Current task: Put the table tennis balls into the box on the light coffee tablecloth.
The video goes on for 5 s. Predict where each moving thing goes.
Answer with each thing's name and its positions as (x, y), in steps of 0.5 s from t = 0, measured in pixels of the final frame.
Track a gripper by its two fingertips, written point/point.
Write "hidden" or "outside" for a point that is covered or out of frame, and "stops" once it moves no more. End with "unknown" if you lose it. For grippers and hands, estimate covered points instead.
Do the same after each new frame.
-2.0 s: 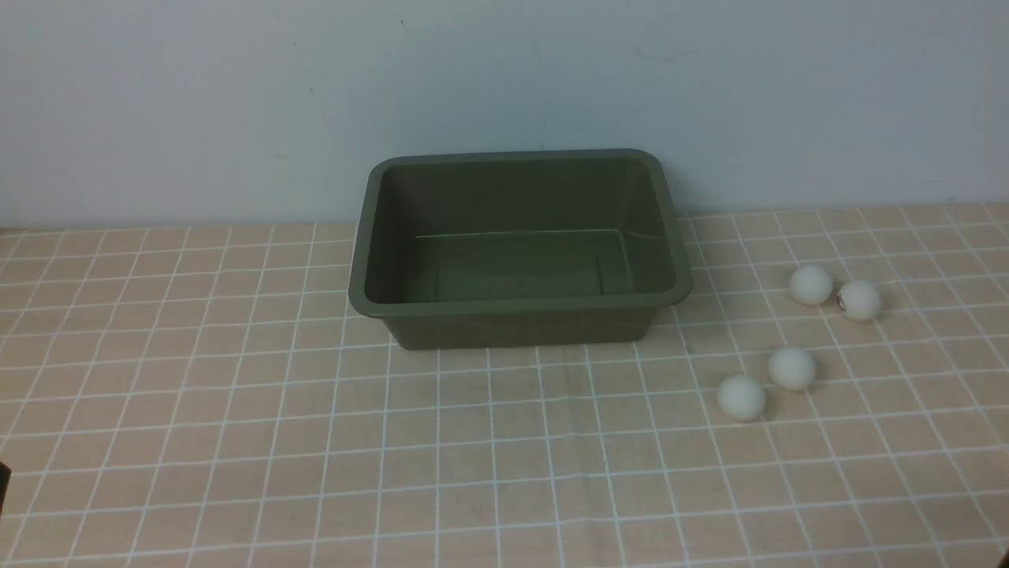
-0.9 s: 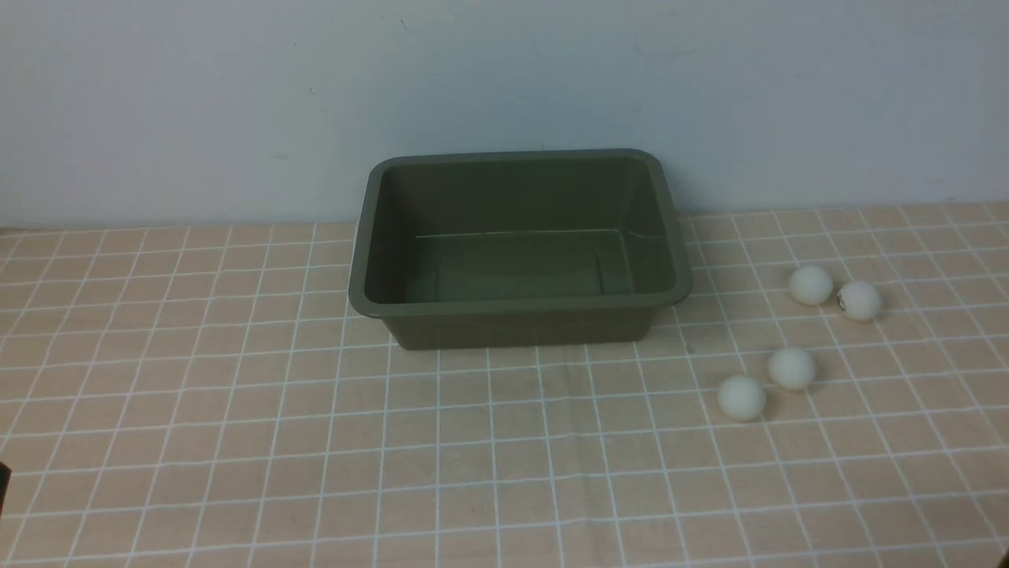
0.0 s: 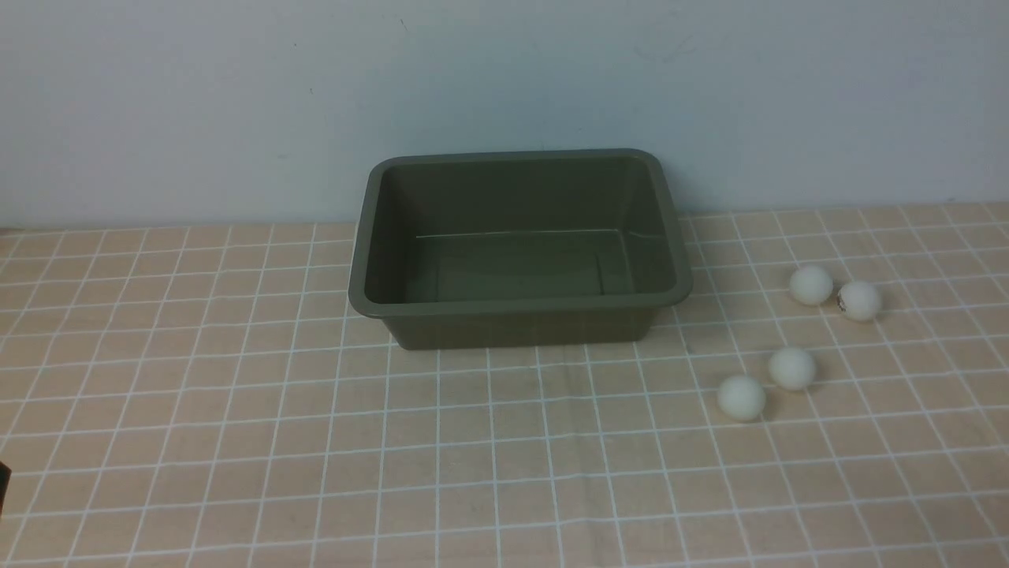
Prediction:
robot's right gripper: outside outside outside (1006, 396)/(1006, 396) (1004, 395)/outside (941, 413)/(1001, 412) (878, 317)/(938, 330) (816, 242)/(874, 224) (799, 256)/(853, 241) (786, 270)/(837, 256) (783, 294)/(832, 281)

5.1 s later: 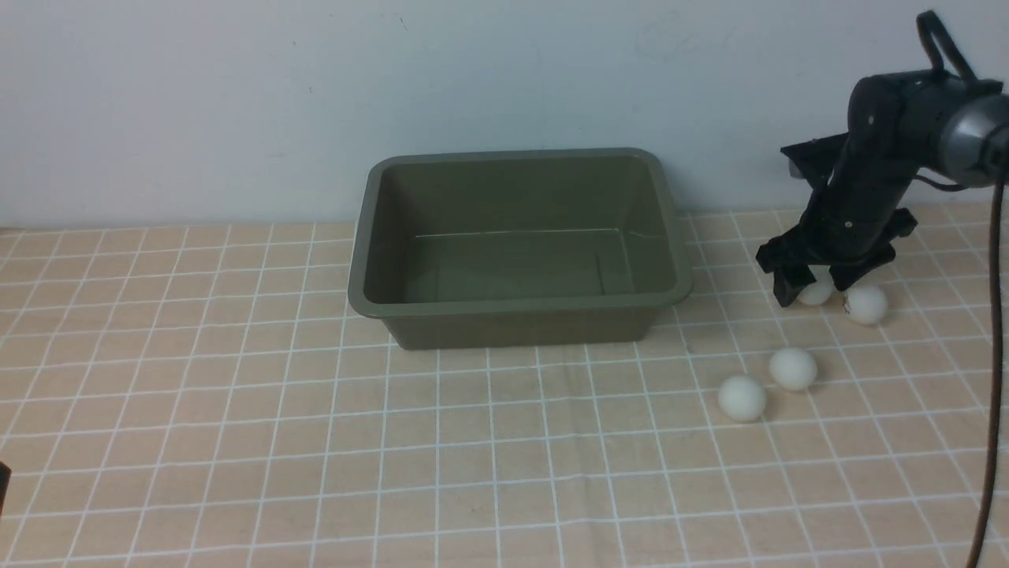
white table tennis ball: (814, 287) (809, 271) (607, 194) (571, 295) (553, 279) (536, 263) (529, 259) stops
white table tennis ball: (866, 303) (873, 322) (875, 328) (872, 331) (866, 327) (859, 328) (853, 321) (847, 314) (712, 237) (616, 229) (593, 271)
robot's right gripper: (783, 298)/(832, 285) (782, 277)/(818, 269) (583, 196)/(617, 187) (548, 253)/(589, 233) (698, 139)/(756, 121) (843, 260)/(905, 257) (825, 334)/(882, 328) (831, 337)/(870, 332) (698, 175)/(732, 180) (588, 256)/(620, 240) (591, 253)/(635, 232)

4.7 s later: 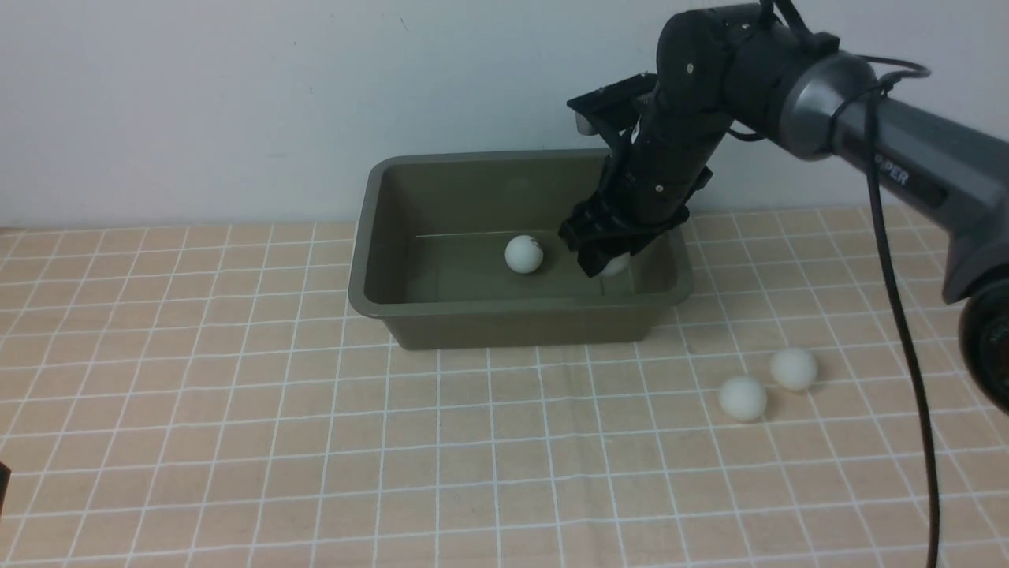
white table tennis ball: (612, 257) (581, 280) (550, 302) (541, 310) (546, 308) (561, 308) (568, 309) (506, 309) hidden hidden hidden
white table tennis ball: (791, 368) (791, 368) (791, 368) (794, 362) (799, 352) (713, 238) (582, 289) hidden hidden hidden hidden
robot's right gripper: (589, 264)/(624, 247) (638, 178)/(687, 158) (818, 264)/(877, 251) (784, 339)/(836, 328) (765, 372)/(812, 364) (717, 204)/(753, 202) (565, 249)/(605, 240) (634, 183)/(682, 163) (746, 326)/(800, 301) (720, 384)/(769, 361) (721, 414)/(756, 397)

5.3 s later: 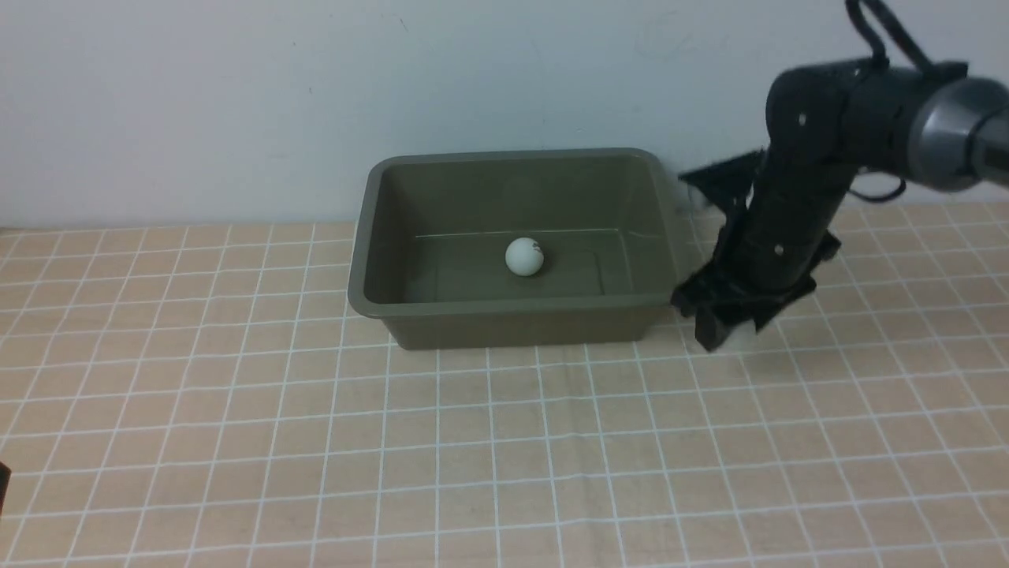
white table tennis ball: (523, 256) (523, 256) (519, 245) (517, 234) (522, 233) (549, 232) (573, 231) (566, 232) (548, 235) stops
white table tennis ball: hidden hidden hidden hidden hidden (545, 308) (536, 309) (546, 308) (564, 308) stops
white table tennis ball: hidden (651, 228) (519, 258) (427, 276) stops
robot's right gripper: (711, 343)/(747, 328) (614, 212)/(650, 206) (588, 253)/(637, 241) (691, 49)/(753, 27) outside outside (1004, 400)/(1004, 400) outside outside outside outside

